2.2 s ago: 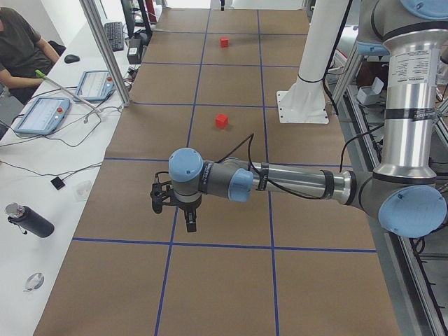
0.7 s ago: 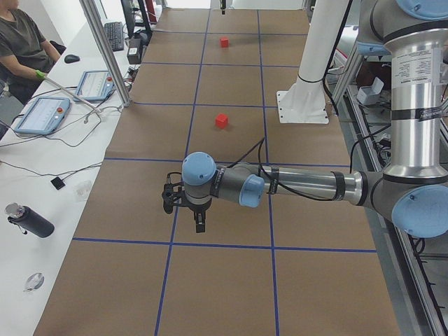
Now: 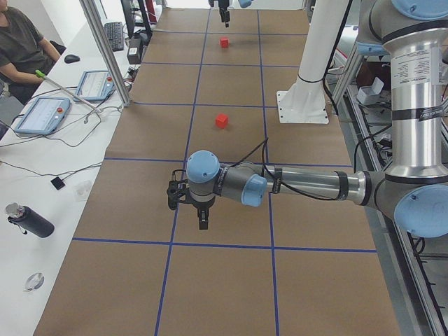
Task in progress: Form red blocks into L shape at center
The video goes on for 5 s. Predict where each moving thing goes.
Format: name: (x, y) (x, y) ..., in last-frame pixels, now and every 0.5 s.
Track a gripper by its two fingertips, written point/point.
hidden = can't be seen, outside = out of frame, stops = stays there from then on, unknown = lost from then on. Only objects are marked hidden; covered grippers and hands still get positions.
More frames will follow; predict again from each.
red cube: (224, 42) (224, 42) (224, 42) (224, 42) (223, 51) (222, 60) (222, 72) (224, 86) (225, 99) stops
robot's right gripper: (228, 29)/(224, 24) (227, 37)/(223, 31) (228, 41)/(224, 35) (226, 45)/(223, 40) (224, 44)/(222, 41) (220, 55)/(220, 51) (221, 81)/(222, 76) (224, 98)/(224, 93) (224, 103)/(225, 98) stops

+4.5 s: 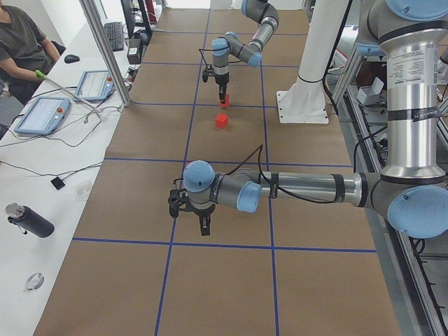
robot's left gripper: (206, 230)/(206, 207) (206, 230)/(206, 207) (206, 230)/(206, 207) (206, 230)/(206, 207) (206, 230)/(205, 207) (202, 215)/(203, 192) (204, 170)/(205, 150) (206, 138)/(210, 121) (212, 123)/(217, 108) (219, 122)/(226, 109) (221, 122)/(230, 111)
robot's right gripper: (224, 104)/(224, 99) (223, 104)/(224, 99) (223, 105)/(224, 100) (223, 106)/(224, 100) (223, 106)/(224, 97) (222, 103)/(222, 94) (218, 80)/(219, 73) (215, 64)/(216, 58) (212, 58)/(213, 52) (213, 53)/(214, 47) (215, 52)/(216, 46)

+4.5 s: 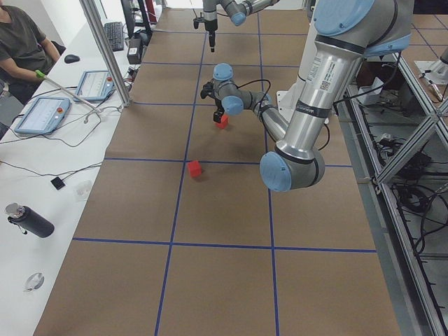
red cube: (221, 121) (221, 121) (221, 121) (221, 121) (220, 119) (219, 118) (215, 113) (210, 105) (209, 102) stops
robot's left gripper: (219, 122)/(227, 110) (221, 122)/(230, 111) (218, 123)/(227, 113) (218, 123)/(228, 114) (218, 124)/(227, 115) (217, 122)/(223, 117) (212, 114)/(217, 108) (207, 105)/(210, 100) (208, 105)/(209, 99) (211, 104)/(213, 98) (212, 104)/(213, 99)

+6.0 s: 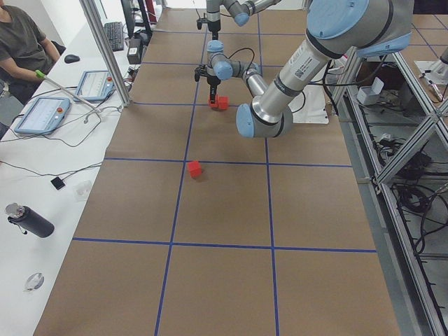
robot's left gripper: (213, 104)/(214, 98) (213, 104)/(214, 98) (213, 104)/(214, 98) (214, 105)/(215, 99) (216, 105)/(217, 99) (217, 105)/(217, 99) (217, 106)/(218, 98) (217, 105)/(218, 95) (215, 123)/(218, 111) (209, 156)/(210, 142) (204, 174)/(200, 159)

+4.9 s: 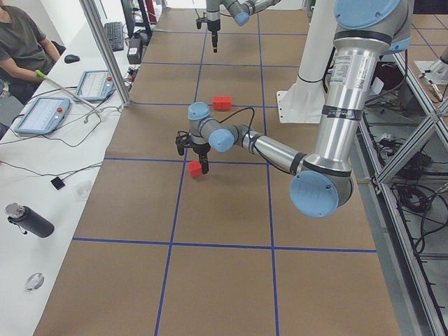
red cube: (195, 169) (195, 169) (195, 169) (194, 168) (194, 162) (196, 141) (204, 127) (212, 113) (215, 107) stops
robot's left gripper: (204, 173)/(201, 159) (200, 172)/(196, 157) (198, 173)/(193, 159) (197, 176)/(193, 164) (194, 167)/(192, 159) (200, 144)/(195, 137) (222, 122)/(213, 118) (220, 109)/(212, 107) stops

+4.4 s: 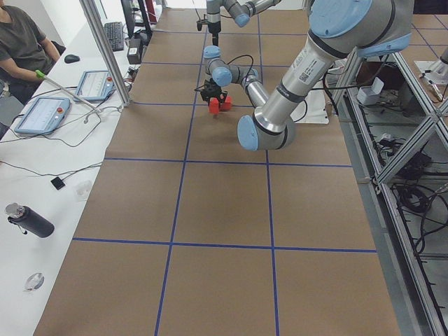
robot's left gripper: (219, 108)/(210, 107) (220, 109)/(211, 108) (220, 109)/(212, 109) (220, 109)/(212, 108) (220, 109)/(212, 108) (220, 109)/(212, 108) (222, 109)/(213, 108) (225, 107)/(210, 105) (225, 106)/(210, 105) (226, 112)/(211, 111) (228, 115)/(213, 114)

